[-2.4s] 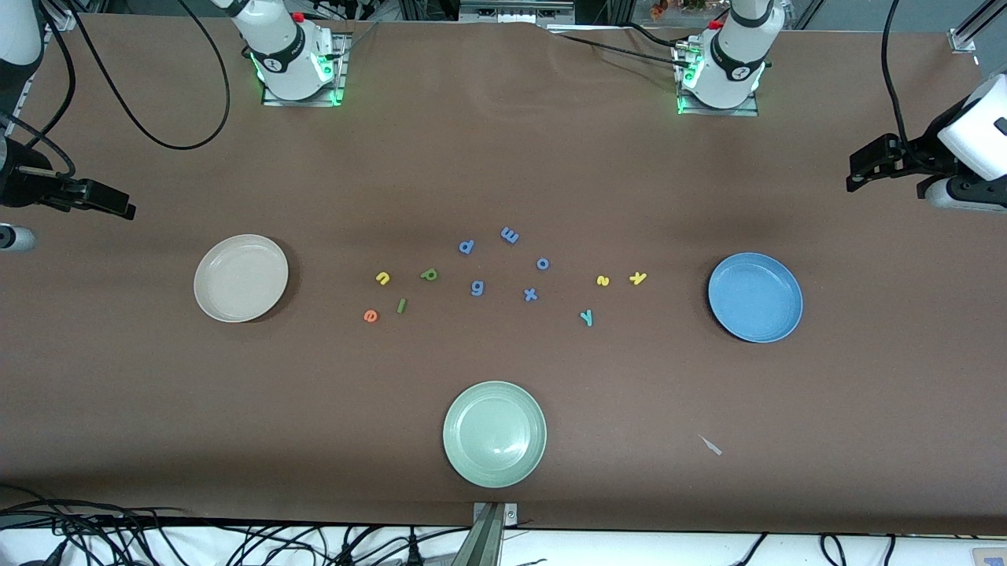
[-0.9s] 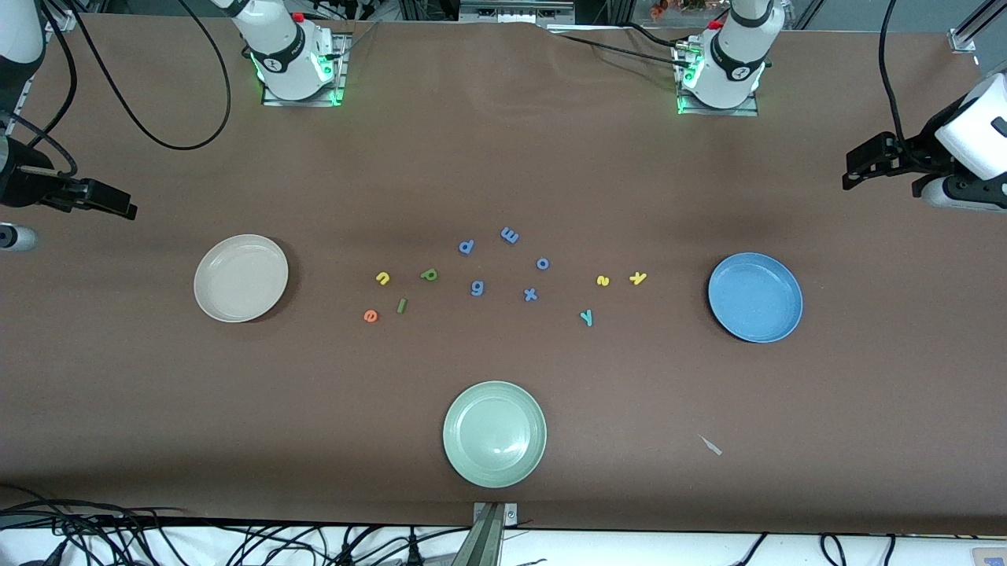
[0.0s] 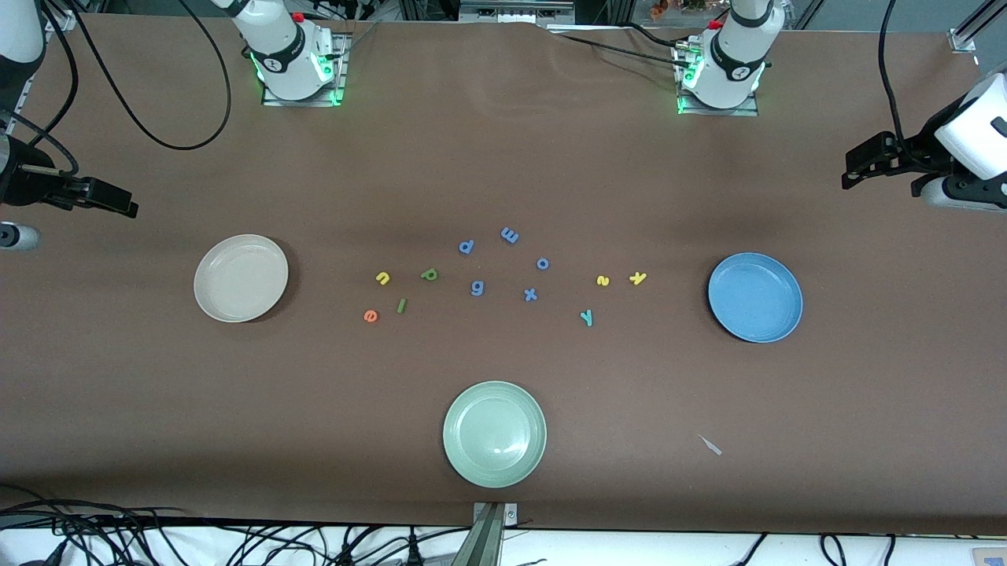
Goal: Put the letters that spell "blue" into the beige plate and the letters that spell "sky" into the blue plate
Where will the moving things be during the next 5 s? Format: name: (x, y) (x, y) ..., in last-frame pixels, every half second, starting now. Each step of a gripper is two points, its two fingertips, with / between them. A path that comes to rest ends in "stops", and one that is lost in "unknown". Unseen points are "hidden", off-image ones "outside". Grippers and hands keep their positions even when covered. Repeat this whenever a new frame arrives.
robot's right gripper: (76, 206)/(134, 212) (76, 205)/(133, 211) (74, 208)/(132, 214) (69, 217)/(127, 224) (69, 218)/(127, 225) (71, 216)/(129, 222) (71, 215)/(129, 222) (71, 216)/(129, 222) (91, 223)/(148, 228) (189, 274)/(241, 270) (290, 311)/(335, 307)

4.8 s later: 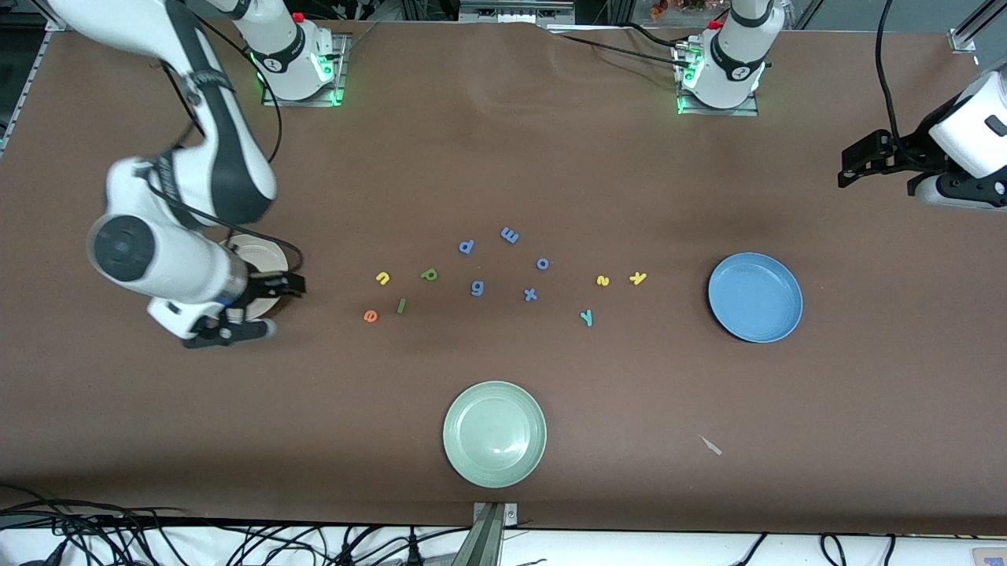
yellow letter k: (637, 278) (637, 278) (637, 278) (637, 278) (637, 278) hidden hidden hidden hidden hidden (760, 294)
robot's left gripper: (842, 180)/(905, 188) (829, 178)/(892, 187) (744, 235)/(799, 248) (686, 269)/(730, 281) (650, 279)/(689, 292) (628, 282)/(662, 294) (623, 272)/(657, 284) (632, 274)/(649, 280) (644, 281)/(653, 284) (754, 287)/(764, 291) (759, 280)/(780, 290)
robot's right gripper: (250, 301)/(298, 294) (326, 315)/(369, 316) (347, 315)/(388, 318) (348, 314)/(388, 316) (349, 314)/(388, 317) (354, 316)/(385, 318) (362, 318)/(377, 319) (363, 318)/(375, 319) (341, 312)/(354, 313) (267, 301)/(281, 300) (246, 284)/(259, 282)

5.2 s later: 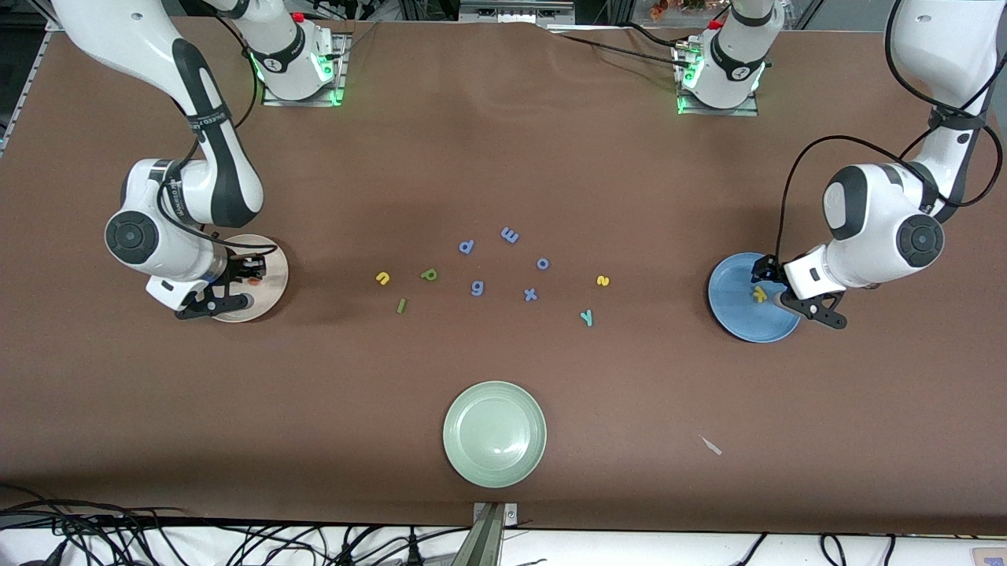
yellow letter u: (382, 278) (382, 278) hidden hidden hidden hidden hidden hidden hidden (260, 275) (260, 275)
yellow letter s: (603, 280) (603, 280) hidden hidden hidden hidden hidden hidden hidden (721, 291) (721, 291)
robot's left gripper: (753, 278)/(783, 292) (632, 262)/(667, 276) (593, 258)/(620, 266) (589, 272)/(618, 280) (587, 276)/(604, 281) (606, 289)/(619, 292) (720, 293)/(732, 299) (721, 282)/(739, 290) (689, 287)/(718, 304) (595, 297)/(624, 314) (575, 310)/(605, 325)
robot's right gripper: (241, 280)/(259, 276) (268, 280)/(311, 278) (336, 275)/(372, 290) (366, 269)/(398, 290) (370, 273)/(395, 289) (379, 279)/(387, 284) (345, 281)/(355, 284) (253, 280)/(264, 280) (245, 279)/(278, 277) (327, 285)/(368, 290) (375, 295)/(413, 305)

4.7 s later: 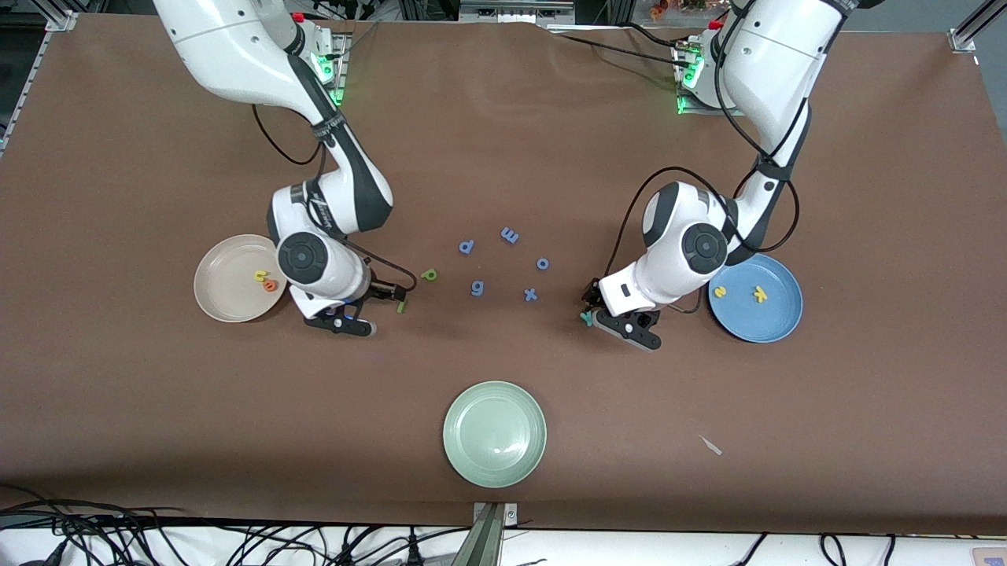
green letter l: (401, 305) hidden hidden hidden hidden hidden hidden (277, 272) stops
teal letter y: (587, 318) hidden hidden hidden hidden hidden (736, 294) stops
robot's left gripper: (587, 306)/(617, 322) (569, 310)/(599, 323) (569, 309)/(597, 322) (577, 314)/(588, 319) (598, 311)/(609, 316) (717, 302)/(728, 308) (735, 287)/(748, 293) (737, 275)/(773, 292) (780, 233)/(825, 256) (839, 144)/(902, 163) (829, 144)/(894, 157)
robot's right gripper: (355, 289)/(395, 297) (380, 298)/(418, 308) (396, 302)/(412, 306) (396, 306)/(400, 306) (299, 295)/(303, 295) (262, 275)/(268, 274) (275, 278)/(307, 279) (350, 277)/(389, 288) (395, 261)/(426, 284) (416, 260)/(443, 285) (418, 267)/(439, 286)

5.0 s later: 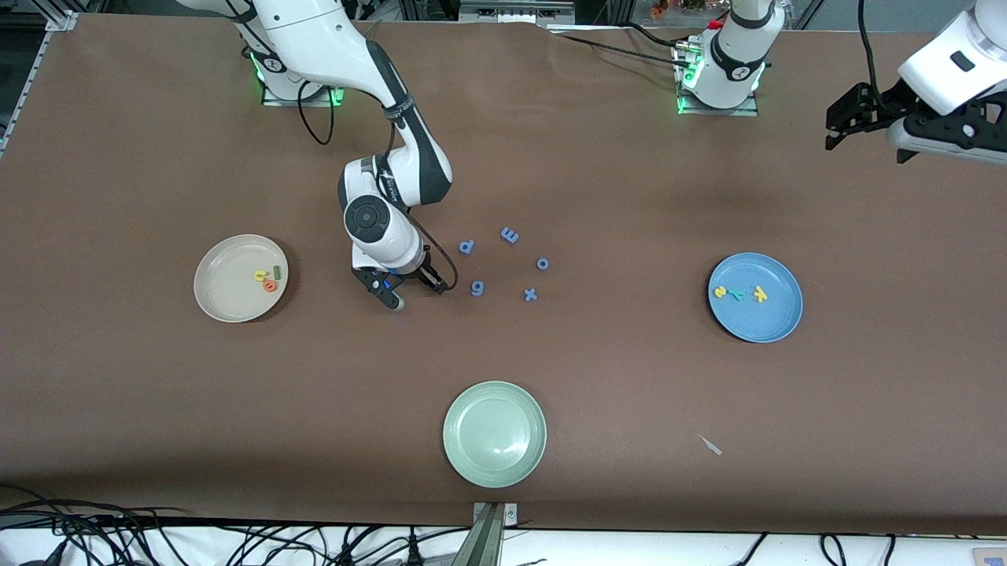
robot's right gripper: (418, 267)/(439, 287) (425, 274)/(433, 281) (401, 275)/(411, 280) (279, 271)/(291, 272) (254, 267)/(271, 268) (253, 266)/(296, 269) (275, 256)/(319, 260) (242, 257)/(290, 255) (166, 226)/(220, 224) (77, 176)/(137, 179) (78, 176)/(139, 179)

